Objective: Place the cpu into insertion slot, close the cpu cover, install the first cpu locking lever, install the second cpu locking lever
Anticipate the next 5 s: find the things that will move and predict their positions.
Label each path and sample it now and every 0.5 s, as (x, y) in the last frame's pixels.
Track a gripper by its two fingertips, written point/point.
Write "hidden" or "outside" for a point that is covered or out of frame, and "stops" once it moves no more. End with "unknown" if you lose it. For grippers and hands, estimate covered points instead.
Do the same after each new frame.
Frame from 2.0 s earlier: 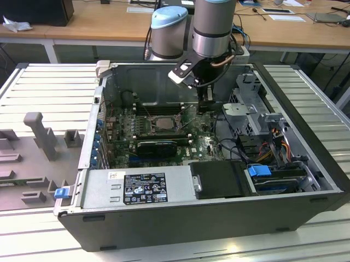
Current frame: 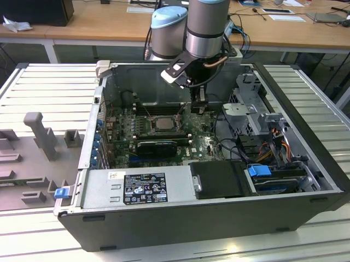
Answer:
metal cpu cover: (182, 115) (181, 115) (179, 115) (178, 115) (175, 115) (171, 117) (166, 123) stops
gripper: (195, 113)/(195, 113) (193, 113)/(193, 113) (191, 113)/(191, 113) (189, 113)/(189, 113) (185, 113)/(185, 113) (182, 113)/(182, 113) (180, 113)/(180, 113) (178, 116)/(178, 116) (174, 118)/(174, 118) (169, 118)/(169, 118) (166, 118)/(166, 118)

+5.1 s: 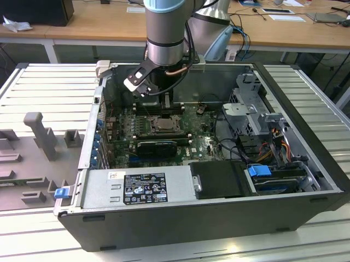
gripper: (166, 118)/(166, 118) (166, 117)/(166, 116) (166, 114)/(166, 114) (166, 108)/(166, 108) stops

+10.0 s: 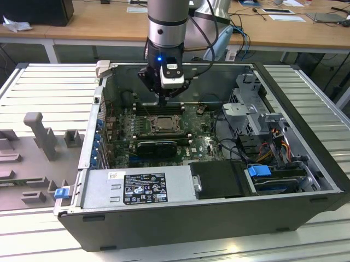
gripper: (163, 106)/(163, 106) (163, 106)/(162, 106) (162, 106)/(162, 106) (162, 106)/(162, 106) (162, 106)/(161, 106) (158, 107)/(157, 107) (153, 107)/(153, 107) (150, 107)/(150, 107) (148, 107)/(148, 107) (139, 108)/(139, 108) (136, 108)/(136, 108)

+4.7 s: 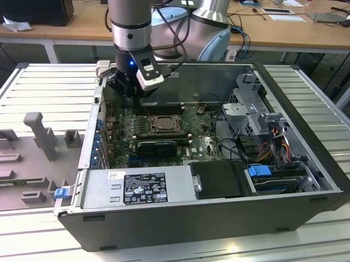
cpu locking lever: (147, 111) (147, 111) (148, 111) (150, 110) (154, 111) (158, 111) (161, 111) stops
gripper: (137, 109)/(136, 109) (135, 107)/(135, 107) (137, 103)/(137, 103) (147, 103)/(146, 103) (151, 103)/(151, 103) (156, 103)/(156, 103) (158, 103)/(157, 103) (159, 104)/(159, 104) (159, 104)/(159, 104) (161, 106)/(160, 106) (163, 107)/(163, 107)

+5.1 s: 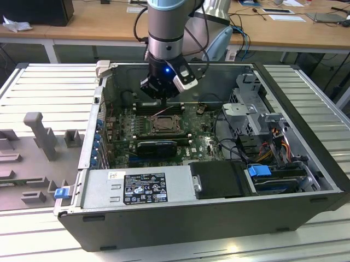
gripper: (163, 108)/(163, 108) (164, 109)/(164, 109) (164, 109)/(164, 109) (164, 109)/(164, 109) (165, 110)/(165, 110) (166, 111)/(166, 111) (169, 112)/(169, 112) (170, 113)/(169, 113) stops

